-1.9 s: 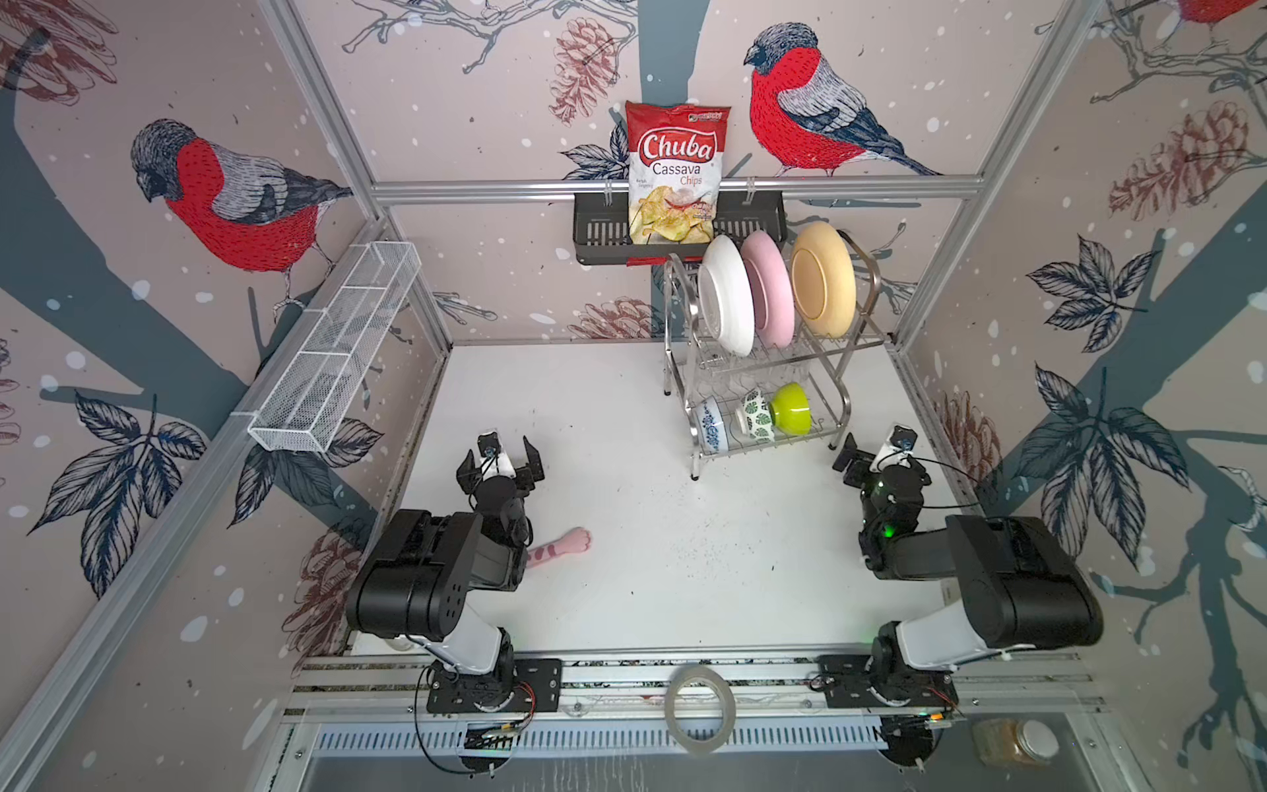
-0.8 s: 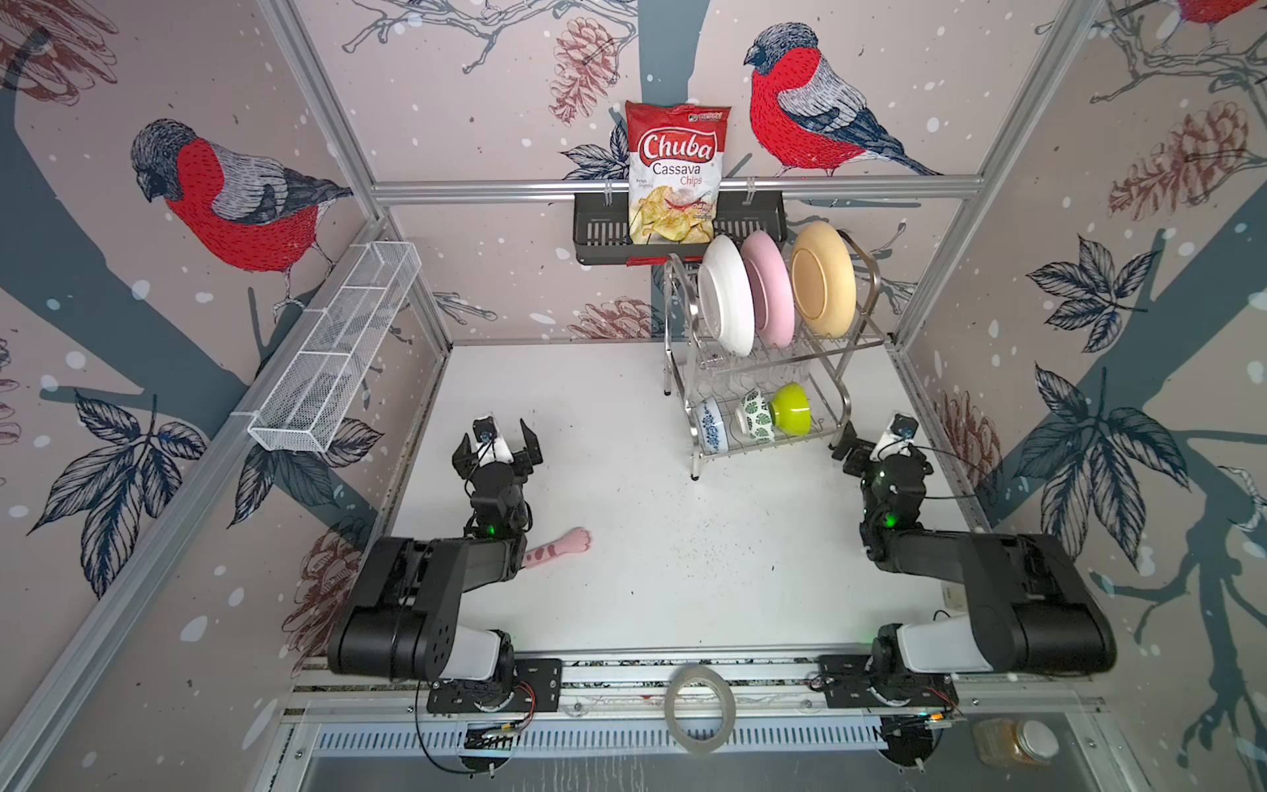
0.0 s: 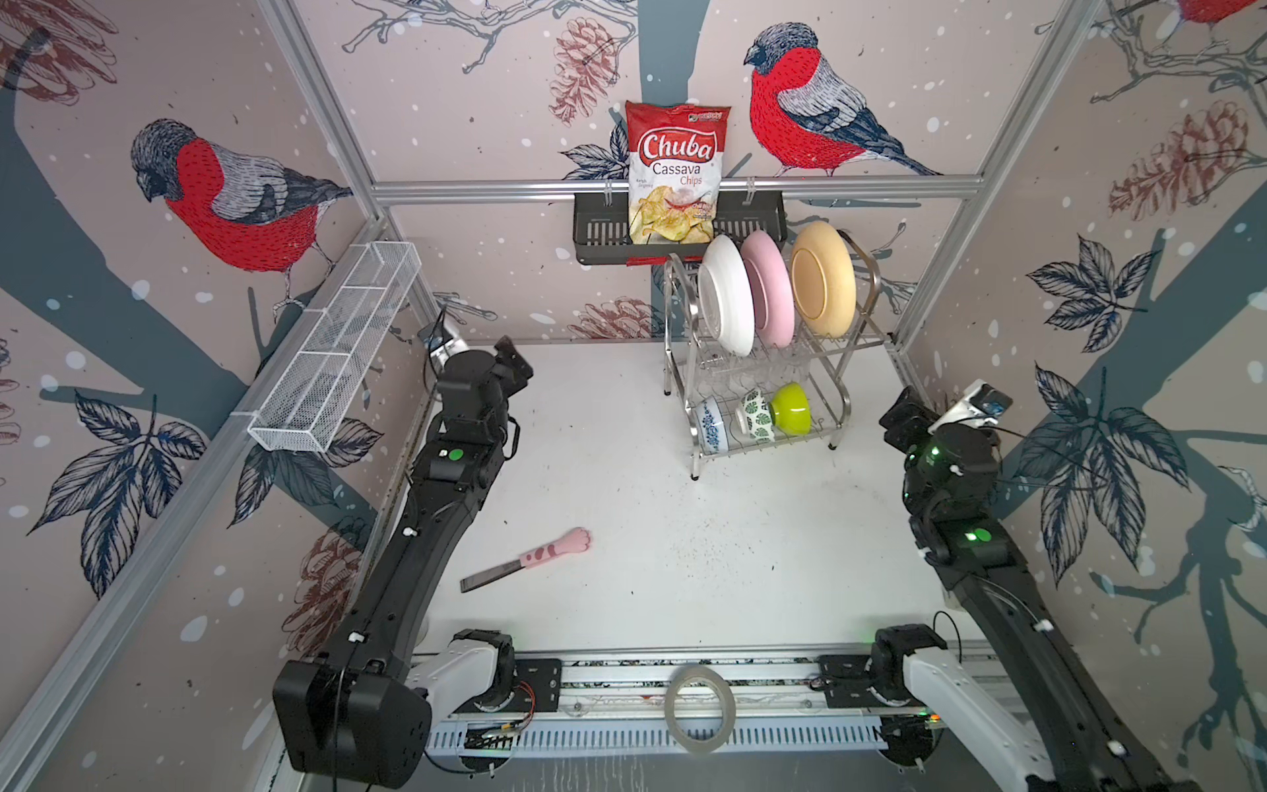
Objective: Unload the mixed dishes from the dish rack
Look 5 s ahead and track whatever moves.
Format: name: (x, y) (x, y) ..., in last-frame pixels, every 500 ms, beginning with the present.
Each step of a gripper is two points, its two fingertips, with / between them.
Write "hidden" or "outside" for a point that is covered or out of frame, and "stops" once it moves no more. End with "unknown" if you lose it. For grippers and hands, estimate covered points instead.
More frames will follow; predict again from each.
metal dish rack: (768, 356) (768, 356) (768, 356) (768, 356) (765, 355) (748, 351) (709, 352) (686, 351) stops
yellow plate: (824, 279) (824, 279) (824, 279) (824, 279) (819, 280) (799, 283) (759, 289) (734, 289) stops
pink plate: (768, 289) (768, 289) (768, 289) (768, 289) (763, 289) (740, 289) (698, 295) (673, 291) stops
white plate: (726, 295) (726, 295) (726, 295) (726, 295) (722, 294) (698, 291) (654, 295) (629, 293) stops
lime green bowl: (792, 410) (792, 410) (792, 410) (792, 410) (788, 410) (769, 412) (735, 417) (714, 416) stops
green leaf-patterned bowl: (754, 416) (754, 416) (754, 416) (754, 416) (750, 416) (730, 416) (695, 421) (674, 418) stops
blue patterned bowl: (713, 426) (713, 426) (713, 426) (713, 426) (708, 425) (686, 422) (652, 425) (631, 420) stops
robot's left gripper: (470, 363)/(508, 340) (608, 322)/(662, 315) (659, 311)/(702, 310) (674, 305)/(702, 304) (687, 300)/(698, 300) (661, 299)/(670, 298) (613, 302)/(621, 301) (587, 298)/(595, 297) (585, 295)/(593, 294) (566, 294)/(590, 292) (544, 297)/(580, 292)
robot's right gripper: (907, 389)/(949, 414) (910, 300)/(947, 313) (888, 277)/(914, 283) (865, 276)/(888, 279) (862, 276)/(872, 277) (838, 284)/(846, 283) (798, 291)/(805, 291) (772, 293)/(779, 292) (768, 297)/(780, 296) (761, 311)/(786, 309) (770, 308)/(795, 304)

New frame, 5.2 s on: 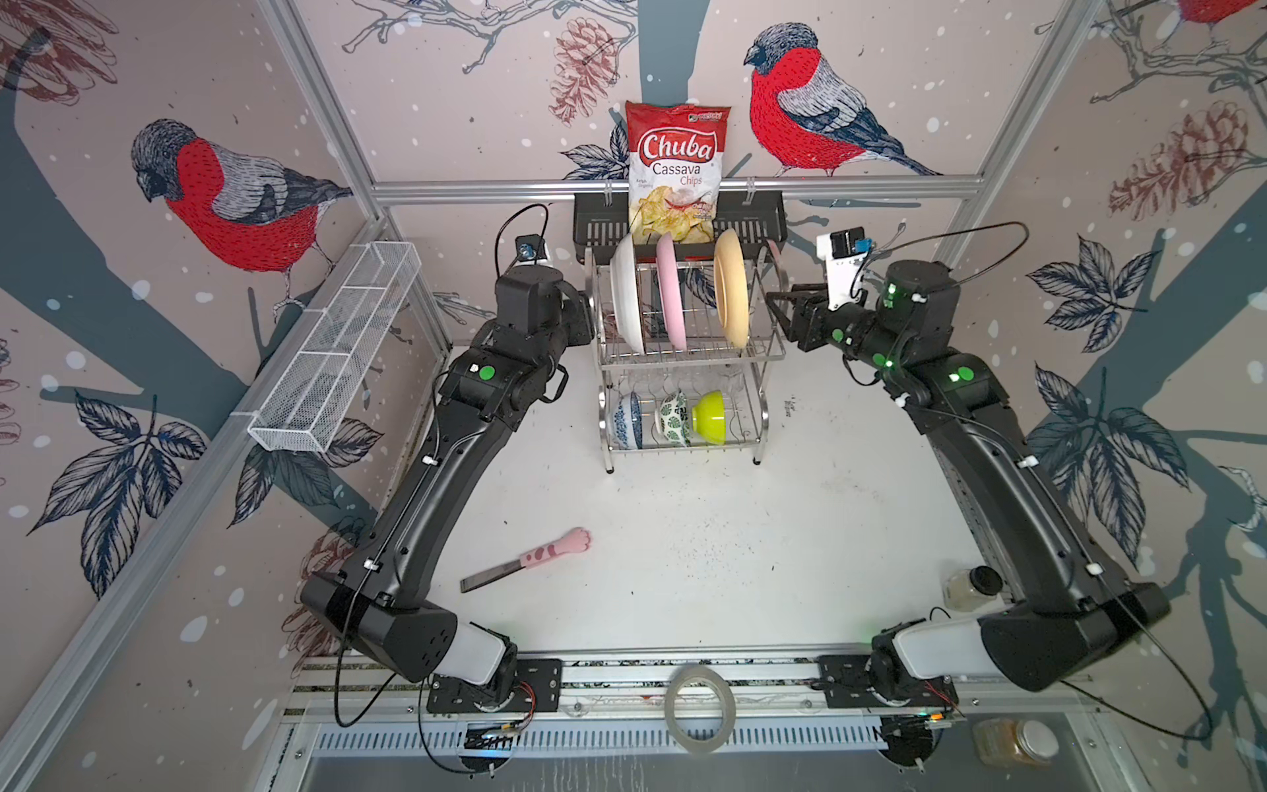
yellow plate: (731, 289) (731, 289) (731, 289) (731, 289) (729, 287) (726, 287) (727, 280) (738, 269) (705, 334) (660, 395) (642, 423)
robot's left gripper: (542, 301)/(581, 297) (541, 304)/(580, 298) (548, 307)/(582, 303) (559, 309)/(588, 305) (565, 306)/(593, 303) (564, 306)/(592, 303) (564, 304)/(592, 301) (537, 296)/(581, 288) (512, 322)/(571, 311) (533, 358)/(588, 349) (559, 400)/(609, 392)
robot's right gripper: (767, 296)/(791, 290) (761, 264)/(780, 257) (742, 265)/(756, 261) (726, 278)/(737, 274) (717, 284)/(722, 283) (717, 283)/(720, 282) (722, 274)/(725, 273) (736, 267)/(739, 266) (699, 359)/(703, 356) (640, 448)/(644, 444) (621, 478)/(624, 473)

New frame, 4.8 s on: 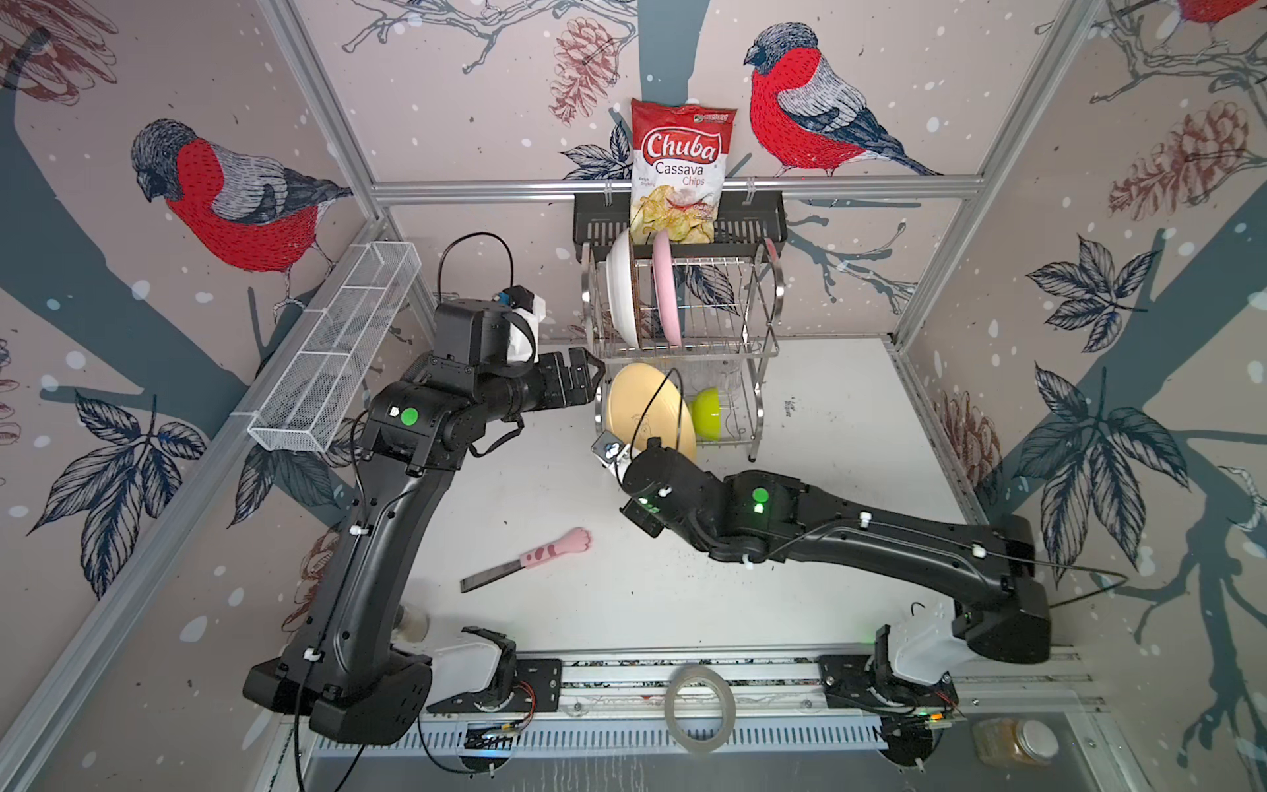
yellow plate: (649, 418) (633, 430) (631, 431) (630, 436) (632, 441) (635, 442) (636, 440) (637, 440) (639, 441) (634, 449) (648, 488)
robot's left gripper: (551, 374)/(603, 367) (567, 417)/(612, 410) (591, 425)/(597, 424) (594, 433)/(600, 432) (595, 432)/(601, 431) (599, 432)/(605, 431) (598, 431)/(605, 430) (600, 429)/(606, 429) (604, 433)/(610, 433) (602, 432)/(610, 431) (550, 412)/(592, 407)
robot's right gripper: (628, 473)/(631, 469) (613, 487)/(615, 483) (604, 488)/(607, 483) (596, 505)/(617, 472) (623, 507)/(635, 473) (705, 435)/(721, 422) (706, 437)/(724, 432) (679, 438)/(693, 434) (663, 438)/(671, 435) (668, 436)/(670, 435) (683, 480)/(686, 480)

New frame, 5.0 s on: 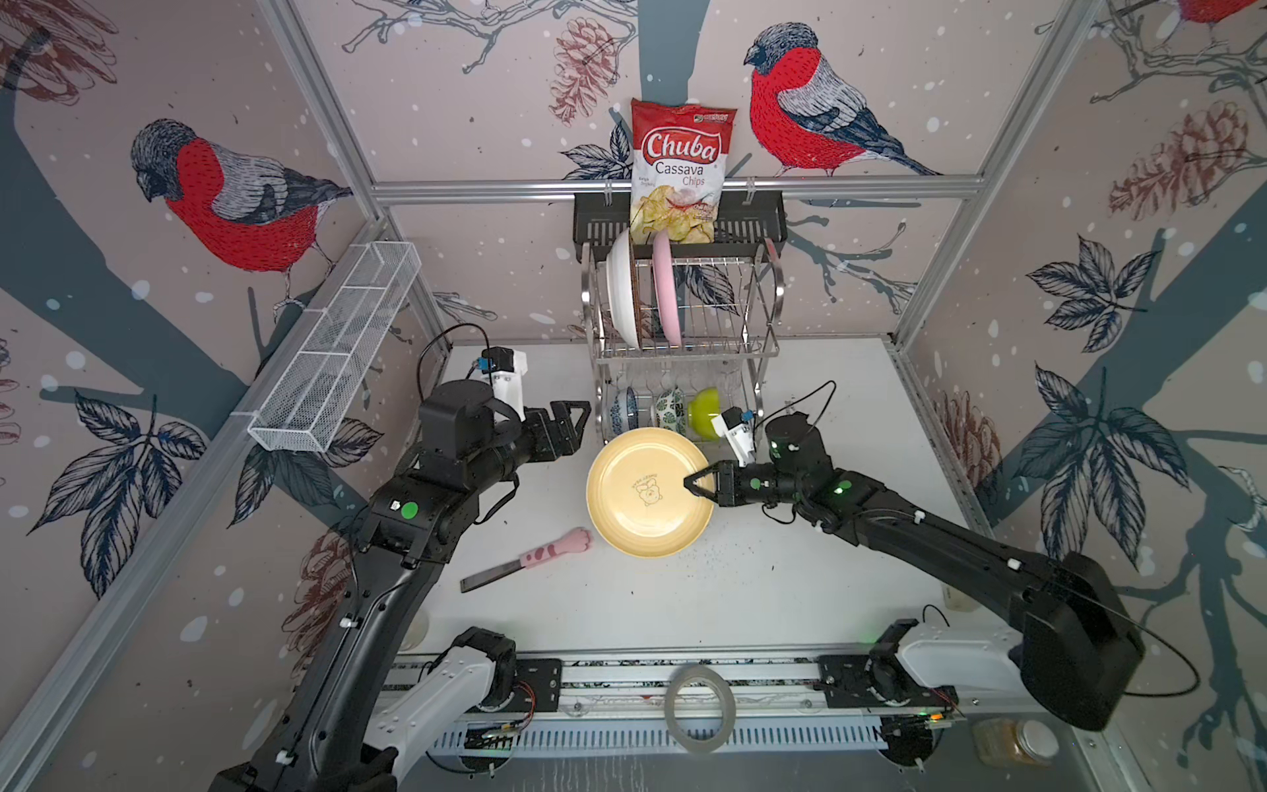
yellow plate: (649, 491) (663, 527) (669, 535) stops
robot's left gripper: (546, 411)/(589, 406) (519, 407)/(569, 398) (522, 408)/(572, 399) (525, 402)/(576, 393) (526, 402)/(577, 393) (527, 372)/(579, 362) (538, 323)/(572, 313) (566, 304)/(592, 297) (572, 305)/(590, 300) (579, 307)/(593, 303) (587, 304)/(600, 301)
robot's right gripper: (685, 483)/(688, 483) (697, 519)/(701, 520) (702, 529)/(706, 530) (696, 532)/(703, 534) (694, 532)/(710, 536) (722, 501)/(740, 505) (741, 389)/(765, 385) (705, 307)/(726, 301) (673, 290)/(691, 283) (661, 292)/(673, 286) (655, 294)/(663, 290)

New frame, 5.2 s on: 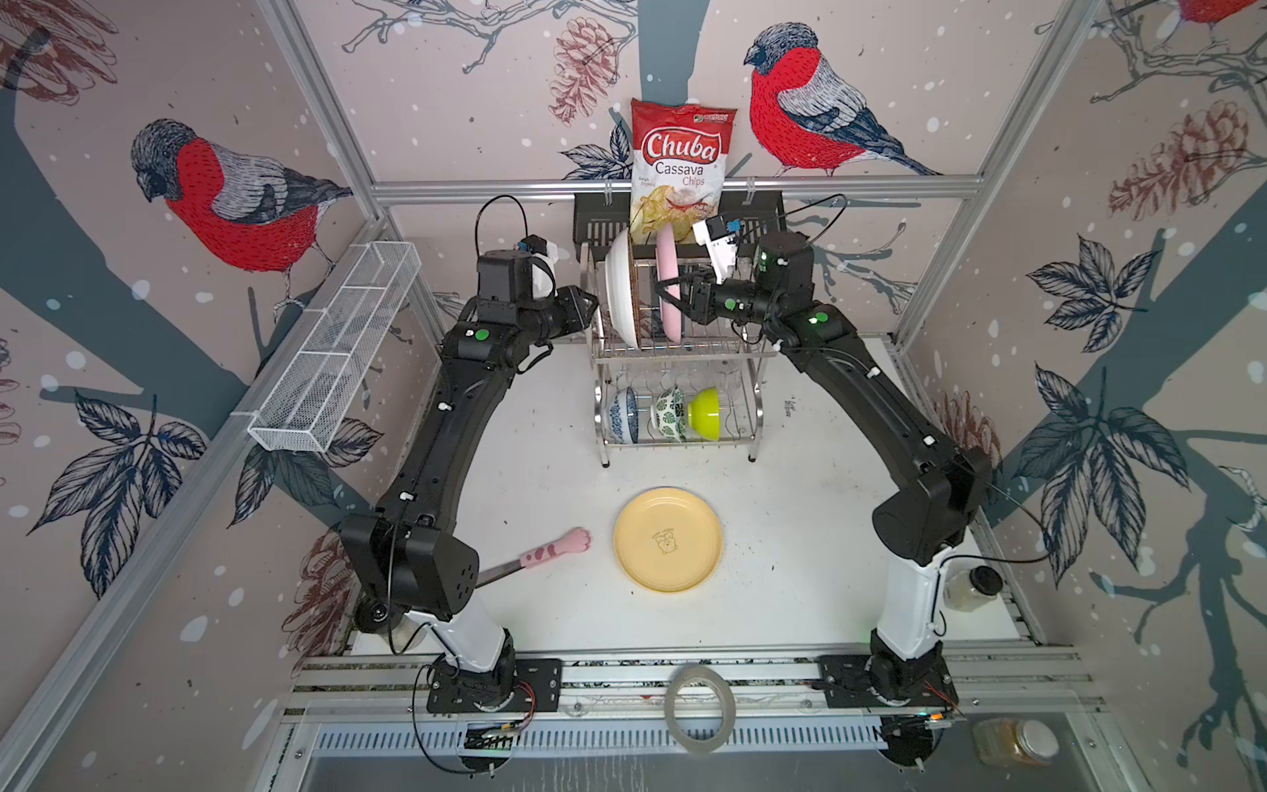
pink plate: (667, 281) (665, 279) (668, 281) (671, 289) (662, 336) (626, 370) (611, 381) (618, 384) stops
robot's left gripper: (586, 304)/(598, 300) (584, 305)/(595, 302) (580, 304)/(599, 299) (561, 302)/(600, 291) (545, 314)/(591, 299) (540, 335)/(587, 319) (570, 374)/(584, 369) (580, 373)/(586, 371) (583, 372)/(590, 370) stops
robot's right gripper: (655, 288)/(660, 286) (653, 284)/(657, 283) (660, 269)/(662, 268) (673, 279)/(676, 277) (649, 371)/(653, 368) (603, 425)/(606, 421) (579, 438)/(582, 433) (561, 459)/(578, 423) (618, 424)/(627, 391) (683, 377)/(691, 367) (665, 378)/(670, 375)

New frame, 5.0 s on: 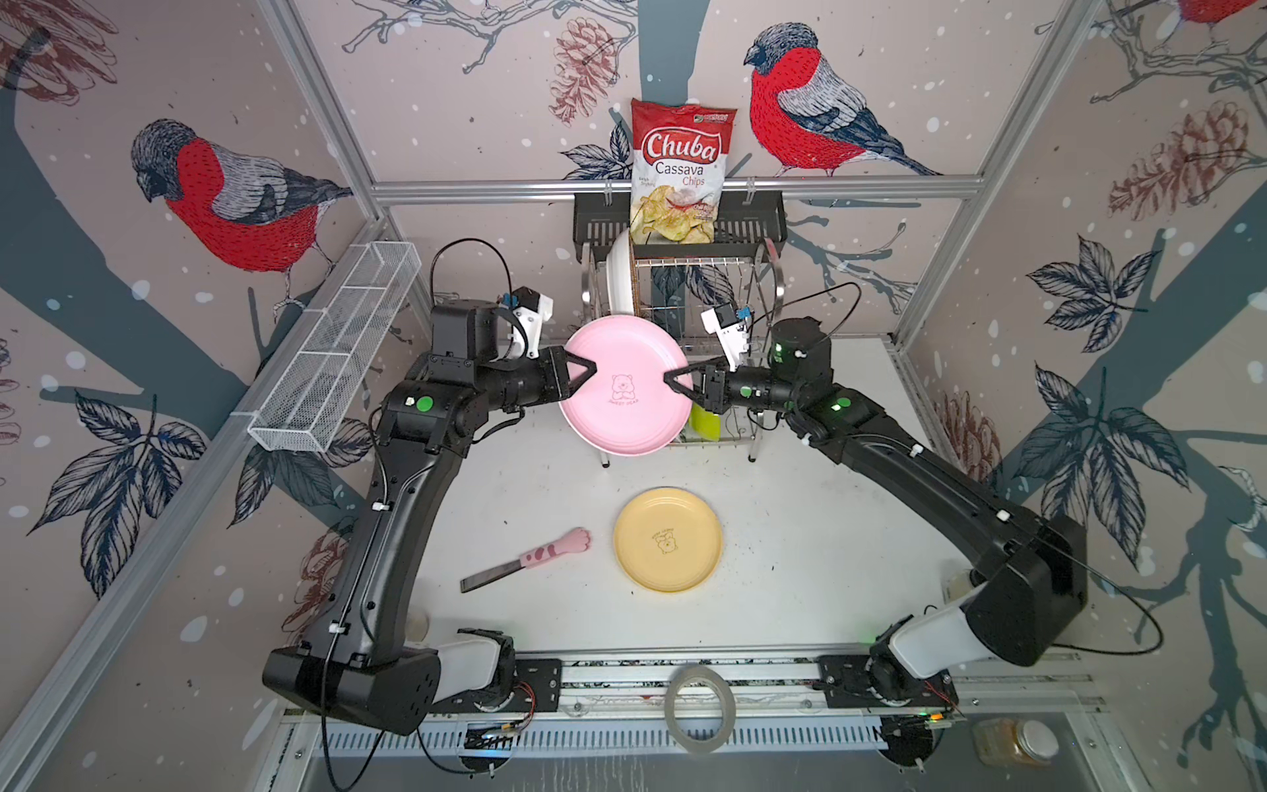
pink plate: (626, 386) (624, 410) (649, 475) (649, 529) (661, 543) stops
robot's left gripper: (590, 368)/(596, 367) (571, 367)/(596, 362) (514, 355)/(559, 343) (509, 355)/(554, 341) (509, 355)/(554, 341) (508, 355)/(554, 341) (508, 356)/(554, 342) (506, 356)/(552, 342) (503, 357)/(551, 342) (514, 336)/(562, 323) (530, 323)/(569, 313)
robot's right gripper: (664, 378)/(668, 376) (667, 390)/(669, 389) (688, 457)/(691, 457) (686, 507)/(689, 506) (698, 522)/(701, 522) (705, 518)/(709, 518) (705, 522)/(713, 521) (704, 514)/(723, 511) (711, 464)/(733, 459) (702, 397)/(725, 389) (647, 325)/(667, 317)

